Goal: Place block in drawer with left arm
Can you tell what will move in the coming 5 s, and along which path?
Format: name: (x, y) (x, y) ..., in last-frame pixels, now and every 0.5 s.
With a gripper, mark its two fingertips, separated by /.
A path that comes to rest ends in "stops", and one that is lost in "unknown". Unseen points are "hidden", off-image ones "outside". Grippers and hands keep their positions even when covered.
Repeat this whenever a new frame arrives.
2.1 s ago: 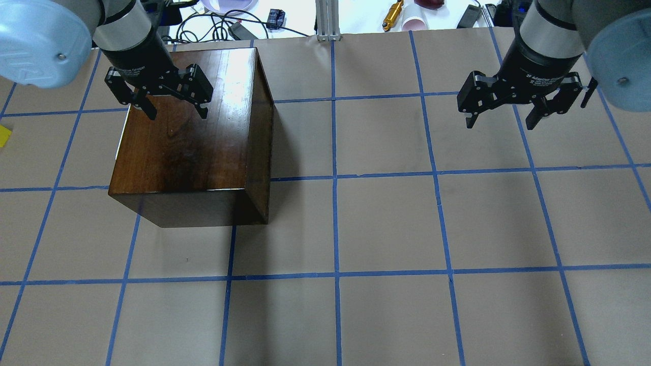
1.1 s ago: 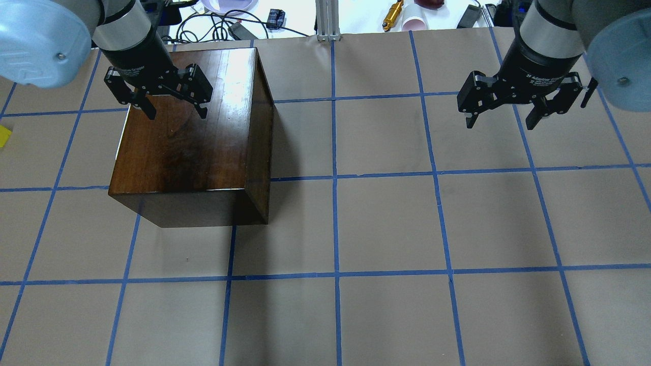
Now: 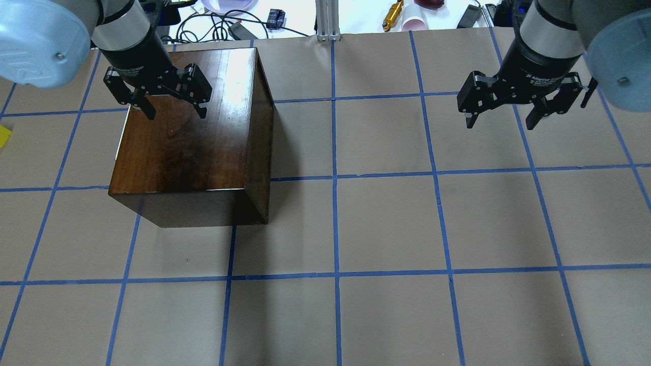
left gripper: (152, 118)/(203, 117) (146, 118)/(197, 116) (128, 113)/(179, 109) (79, 112)/(126, 105) (52, 111)/(93, 106) (67, 113)/(102, 109) (81, 119)/(113, 114) (97, 128)/(123, 123) (103, 132)/(125, 126) stops

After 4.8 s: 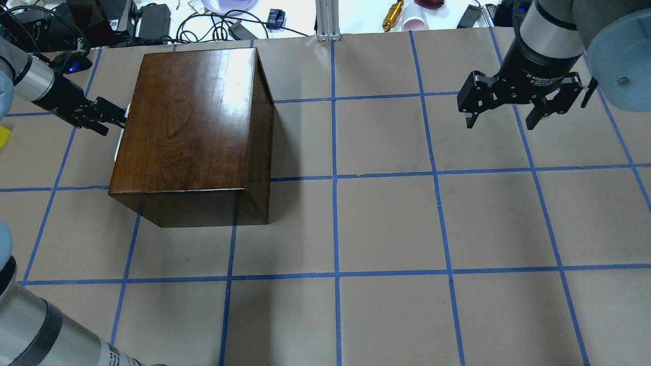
wooden drawer: (170, 133) (168, 133) (166, 133) (163, 133) (154, 135) (147, 135) (143, 135) (138, 135) (133, 135) stops
left gripper: (106, 133)/(126, 125) (105, 132)/(125, 125) (102, 130)/(124, 126) (99, 128)/(122, 126) (89, 132)/(115, 130) (82, 130)/(107, 128) (78, 128)/(103, 127) (73, 126)/(98, 127) (68, 125)/(94, 127) stops

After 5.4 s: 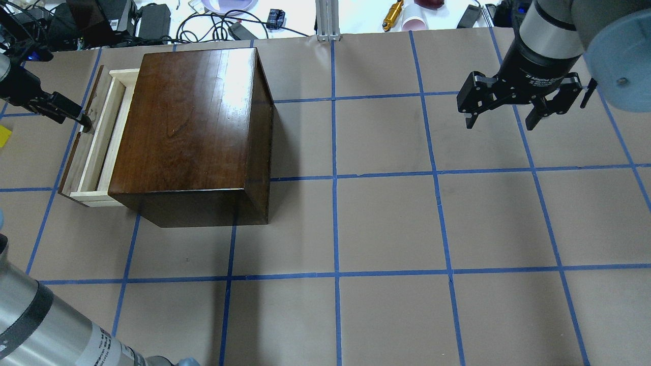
left gripper: (62, 122)/(90, 126) (59, 121)/(87, 126) (56, 120)/(85, 126) (53, 118)/(82, 125) (50, 115)/(78, 122) (47, 112)/(75, 119) (21, 111)/(51, 117) (1, 112)/(28, 118) (0, 120)/(11, 122) outside outside

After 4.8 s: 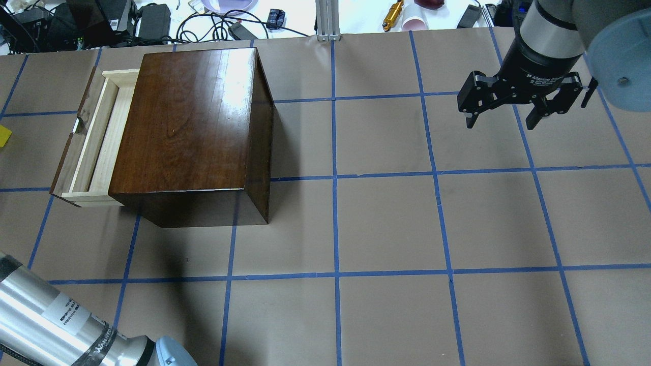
yellow block: (1, 136) (1, 136) (1, 136) (1, 136) (0, 135) hidden hidden hidden hidden (57, 67) (94, 75)
left gripper: outside outside outside (0, 132)/(5, 138) (0, 130)/(3, 137) outside outside outside outside (42, 79)/(69, 70) (80, 86)/(107, 77)

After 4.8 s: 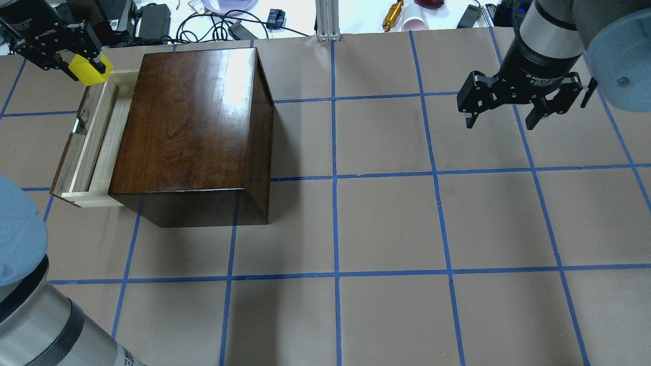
yellow block: (91, 68) (100, 88) (107, 104) (111, 114) (115, 122) stops
left gripper: (76, 79)/(104, 70) (86, 98)/(113, 90) (92, 113)/(120, 104) (92, 120)/(125, 110) (92, 127)/(128, 114) (78, 112)/(118, 103) (74, 92)/(118, 84) (105, 86)/(151, 79) (136, 80)/(184, 74) (151, 88)/(202, 83) (149, 114)/(201, 110)

